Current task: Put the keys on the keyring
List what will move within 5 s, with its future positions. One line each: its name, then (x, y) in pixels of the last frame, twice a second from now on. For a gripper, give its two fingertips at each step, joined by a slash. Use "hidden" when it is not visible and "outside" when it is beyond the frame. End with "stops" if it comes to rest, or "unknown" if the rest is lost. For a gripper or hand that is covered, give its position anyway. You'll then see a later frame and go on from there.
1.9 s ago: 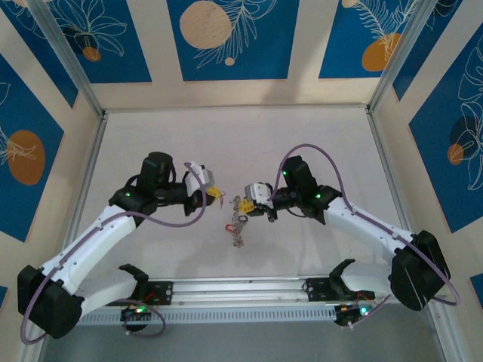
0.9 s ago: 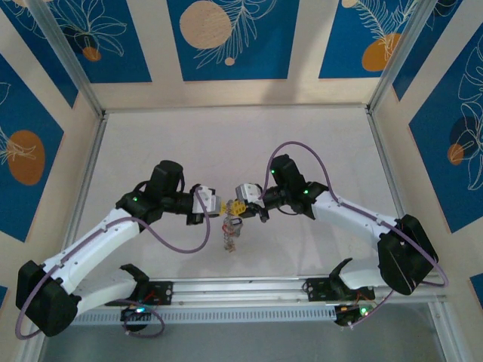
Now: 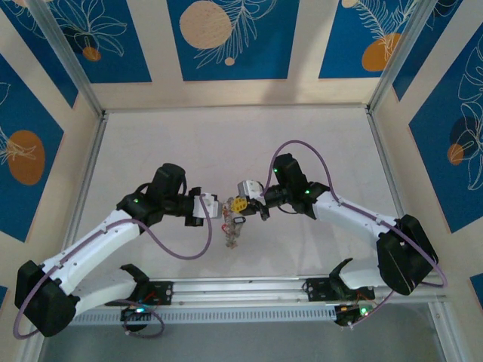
metal keyring disc with tagged keys: (231, 222) (232, 223) (234, 223) (237, 225) (235, 231) (232, 234) (229, 237) (226, 240) stops
key with red tag: (226, 213) (226, 215) (227, 213) (230, 214) (232, 216) (232, 220) (232, 223) (232, 225) stops
robot's left gripper: (223, 211)/(223, 211) (223, 213)/(223, 213) (225, 214)/(225, 214) (229, 213)/(229, 213) (230, 213)/(230, 213) (231, 215)/(231, 215) (232, 216)/(232, 216) (233, 217)/(233, 217) (233, 218)/(233, 218) (230, 222)/(230, 222) (232, 214)/(233, 224)
robot's right gripper: (232, 208)/(232, 208) (232, 207)/(232, 206) (230, 205)/(230, 205) (231, 202)/(231, 202) (239, 200)/(239, 199) (245, 204)/(246, 197) (241, 218)/(241, 208) (239, 219)/(238, 212) (240, 218)/(239, 218) stops

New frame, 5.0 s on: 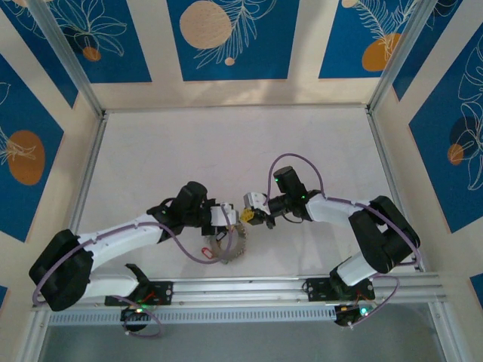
metal keyring disc with tagged keys: (227, 241) (227, 241) (227, 239) (227, 237) (226, 236) (224, 236) (231, 228) (237, 222) (238, 219) (235, 220) (232, 222)
key with red tag: (233, 227) (235, 226) (235, 224) (235, 222) (235, 222) (233, 222) (235, 218) (233, 215) stops
robot's left gripper: (233, 214)/(233, 223) (235, 216)/(236, 222) (236, 220)/(236, 220) (233, 218)/(233, 218) (233, 219)/(233, 219) (231, 218)/(231, 219) (232, 212)/(232, 215) (229, 208)/(229, 208) (228, 204)/(230, 212) (227, 202)/(228, 210) (228, 208)/(228, 208)
robot's right gripper: (241, 219)/(241, 218) (241, 219)/(241, 218) (241, 219)/(241, 218) (239, 219)/(238, 212) (236, 219)/(236, 215) (234, 219)/(234, 218) (237, 214)/(237, 214) (238, 209)/(238, 208) (235, 207)/(235, 207) stops

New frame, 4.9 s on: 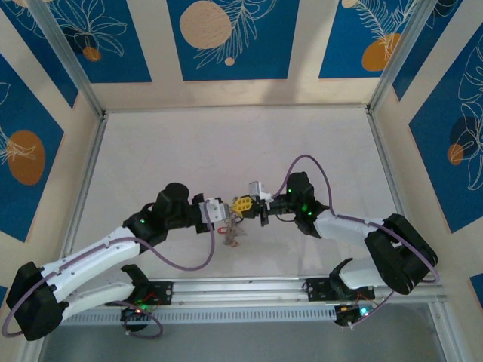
metal keyring disc with tagged keys: (232, 222) (231, 223) (227, 220) (232, 222) (236, 222) (236, 221) (233, 220) (232, 218) (235, 216) (223, 216) (226, 221)
key with red tag: (230, 214) (232, 214) (232, 214) (231, 213) (230, 212) (230, 213) (227, 212) (226, 210) (227, 208) (223, 207) (223, 211)
robot's left gripper: (229, 208)/(229, 208) (228, 206)/(228, 206) (226, 210)/(226, 210) (222, 205)/(223, 210) (222, 196)/(225, 207) (227, 204)/(228, 212) (222, 203)/(224, 217) (221, 203)/(221, 203) (225, 202)/(225, 202) (220, 195)/(224, 206) (223, 204)/(223, 206)
robot's right gripper: (233, 208)/(233, 207) (232, 209)/(232, 205) (229, 210)/(229, 209) (235, 206)/(235, 205) (234, 209)/(234, 208) (232, 208)/(232, 207) (231, 206)/(231, 205) (227, 204)/(227, 203) (227, 198)/(227, 198) (224, 199)/(224, 199) (225, 204)/(225, 203)

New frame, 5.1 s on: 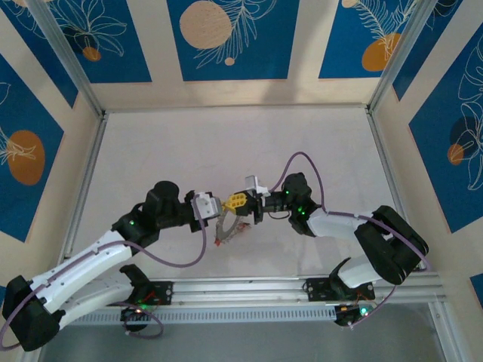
metal keyring disc with tagged keys: (228, 222) (229, 222) (222, 220) (219, 221) (203, 228) stops
key with red tag: (223, 212) (225, 212) (224, 212) (222, 213) (200, 221) (195, 222) stops
robot's left gripper: (223, 205)/(223, 206) (225, 207)/(225, 207) (218, 204)/(218, 204) (217, 202)/(217, 202) (221, 200)/(221, 200) (162, 174)/(179, 178) (140, 205)/(154, 190) (133, 219)/(142, 200) (134, 220)/(143, 202) stops
robot's right gripper: (226, 205)/(226, 204) (227, 207)/(227, 206) (224, 213)/(224, 207) (220, 215)/(220, 210) (219, 206)/(221, 202) (223, 211)/(225, 203) (189, 202)/(193, 197) (178, 217)/(186, 211) (175, 224)/(182, 218) (181, 220)/(186, 216) (182, 222)/(186, 218)

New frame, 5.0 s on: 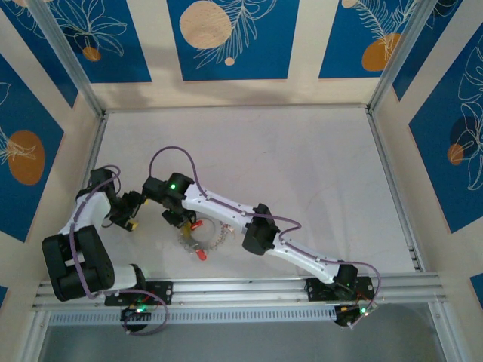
robot's left gripper: (137, 222)/(146, 205) (138, 222)/(147, 205) (140, 223)/(148, 206) (141, 223)/(149, 207) (141, 223)/(149, 207) (164, 223)/(169, 216) (168, 224)/(175, 216) (163, 219)/(172, 211) (165, 218)/(175, 210) (167, 210)/(179, 203) (175, 208)/(184, 204)
robot's right gripper: (182, 222)/(186, 218) (178, 221)/(183, 216) (180, 223)/(184, 219) (181, 221)/(185, 218) (182, 219)/(187, 215) (188, 211)/(194, 207) (193, 193)/(199, 189) (174, 159)/(188, 146) (191, 131)/(205, 108) (224, 166)/(236, 130) (237, 203)/(253, 178)

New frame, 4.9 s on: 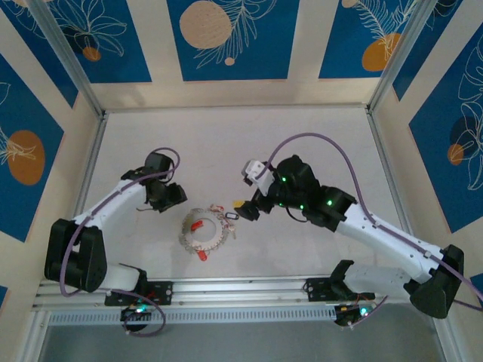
metal keyring disc with tagged keys: (203, 231) (203, 231) (203, 231) (204, 230) (204, 230) (205, 229) (207, 222) (211, 206) (224, 212) (223, 212) (228, 221)
key with red tag: (194, 226) (194, 226) (194, 226) (195, 226) (195, 225) (196, 224) (201, 217) (212, 200) (225, 204) (224, 205) (222, 212)
robot's left gripper: (172, 205)/(182, 200) (179, 216)/(183, 215) (182, 222)/(186, 221) (184, 218)/(188, 218) (187, 219)/(188, 218) (187, 220)/(189, 220) (191, 209)/(191, 209) (209, 191)/(209, 191) (221, 197)/(221, 197) (224, 200)/(224, 200) (226, 200)/(226, 200)
robot's right gripper: (235, 201)/(250, 174) (232, 202)/(250, 182) (226, 203)/(245, 184) (226, 203)/(244, 184) (226, 201)/(245, 182) (227, 199)/(246, 180) (230, 194)/(251, 176) (247, 181)/(261, 162) (241, 197)/(243, 181) (226, 205)/(226, 197) (229, 202)/(229, 199)

